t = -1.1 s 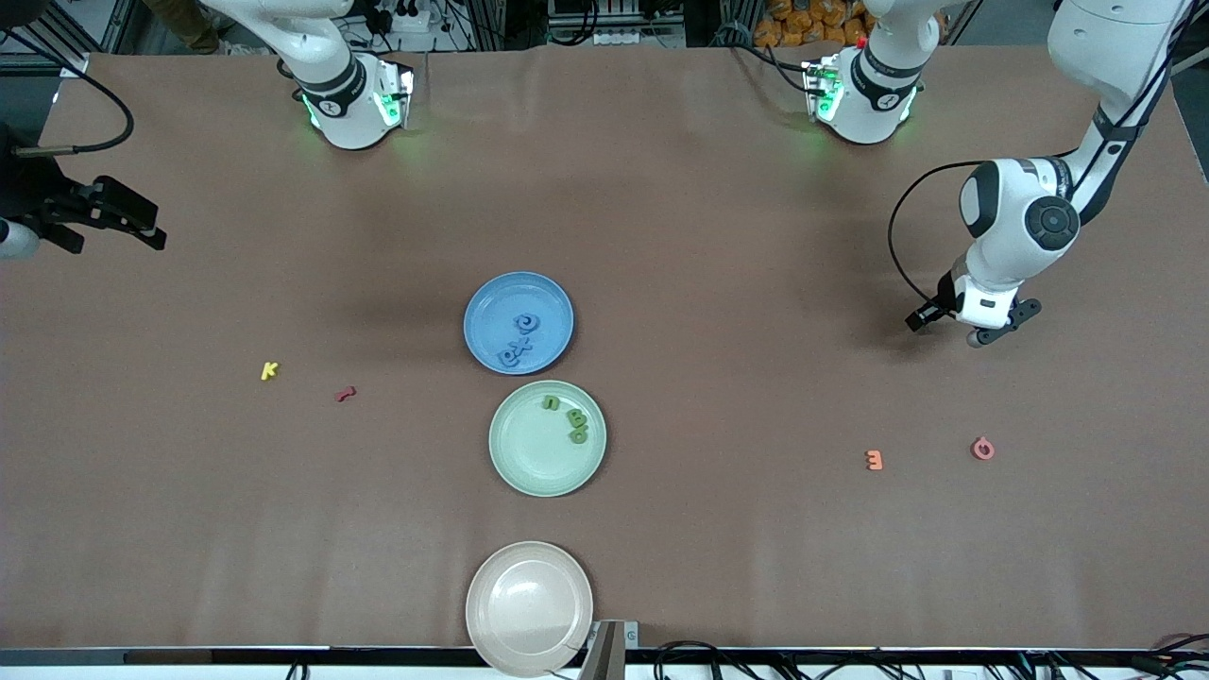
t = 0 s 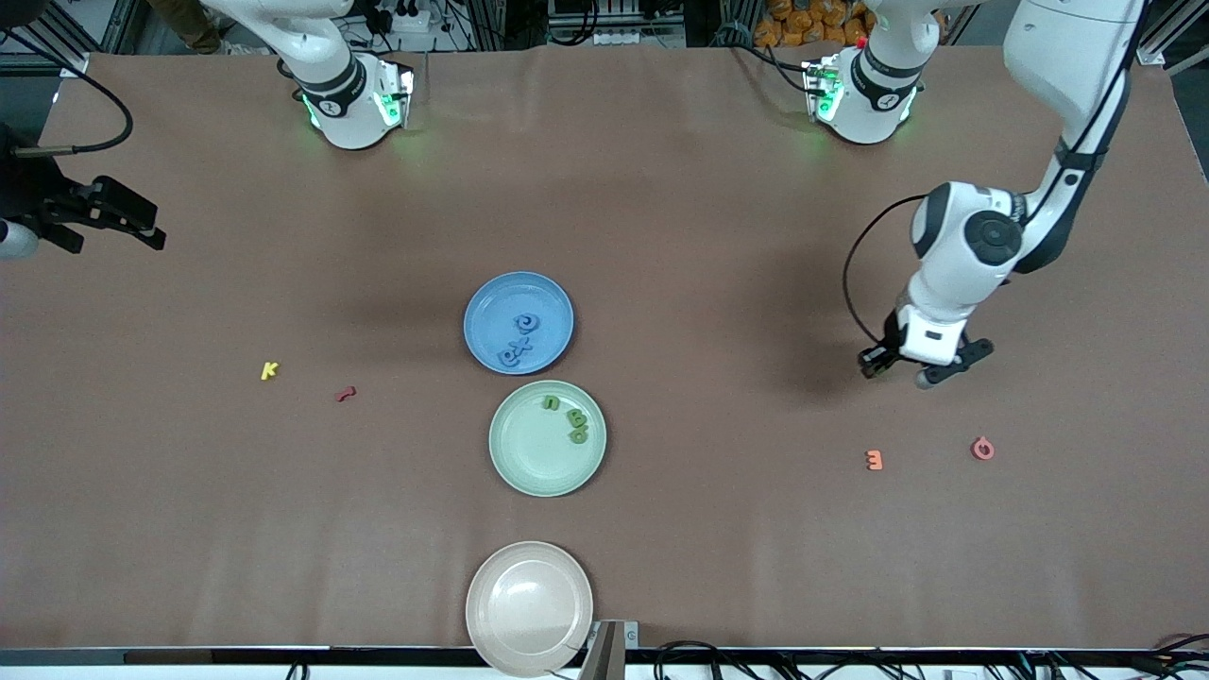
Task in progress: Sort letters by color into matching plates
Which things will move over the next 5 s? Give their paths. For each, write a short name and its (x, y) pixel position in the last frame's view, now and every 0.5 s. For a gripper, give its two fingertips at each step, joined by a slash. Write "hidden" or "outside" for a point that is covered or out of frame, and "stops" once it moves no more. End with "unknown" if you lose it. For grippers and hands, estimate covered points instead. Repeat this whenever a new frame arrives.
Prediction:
robot's left gripper: (870, 374)/(885, 366) (754, 389)/(768, 381) (616, 388)/(630, 379) (563, 394)/(578, 386) (558, 426)/(584, 409) (566, 435)/(603, 410) (672, 448)/(718, 423) (767, 457)/(817, 433) (832, 424)/(886, 405) (851, 362)/(905, 349) (882, 350)/(939, 337)
robot's right gripper: (84, 246)/(160, 242) (83, 246)/(159, 243) (83, 246)/(158, 243) (74, 245)/(149, 243) (45, 242)/(119, 244) (44, 253)/(118, 255) stops

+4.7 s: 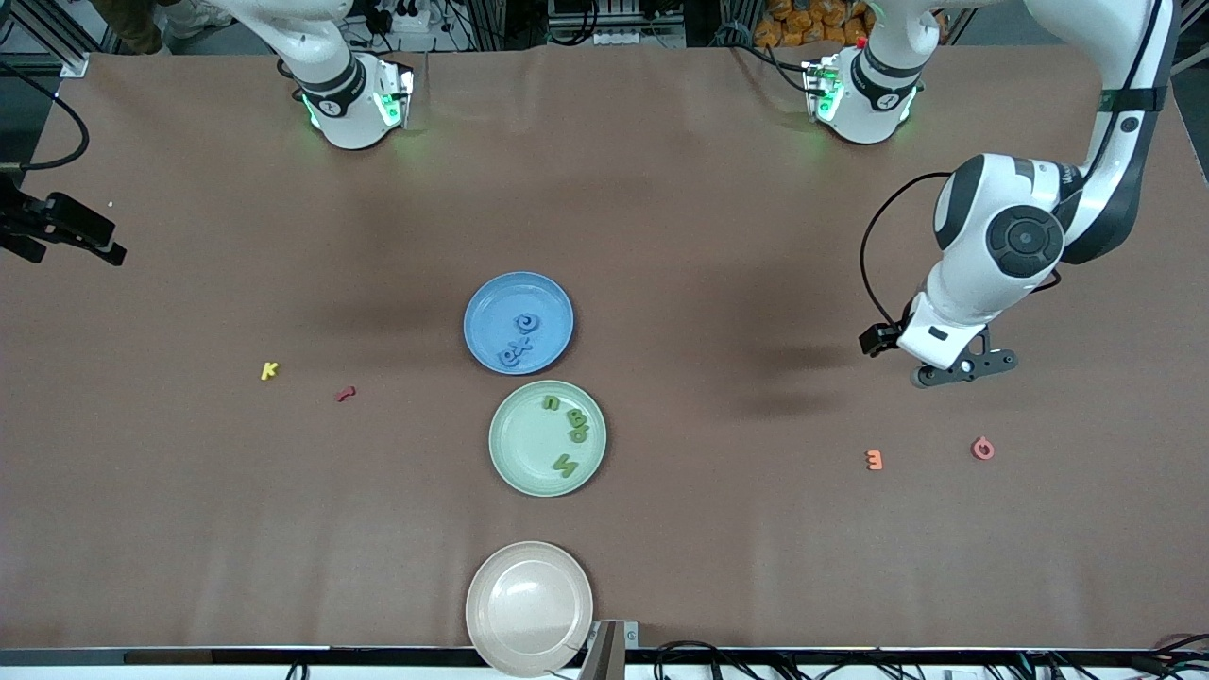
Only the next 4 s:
robot's left gripper: (873, 353)/(928, 341) (896, 344)/(957, 330) (899, 292)/(964, 278) (934, 269)/(1007, 266) (968, 279)/(1048, 278) (968, 292)/(1048, 293) (970, 291)/(1050, 292) (971, 279)/(1052, 282) (989, 262)/(1070, 263)
robot's right gripper: (47, 256)/(120, 258) (46, 256)/(120, 258) (47, 256)/(120, 258) (47, 256)/(120, 258) (47, 256)/(120, 258) (48, 256)/(121, 258) (50, 256)/(122, 258) (35, 225)/(110, 227) (30, 209)/(106, 211)

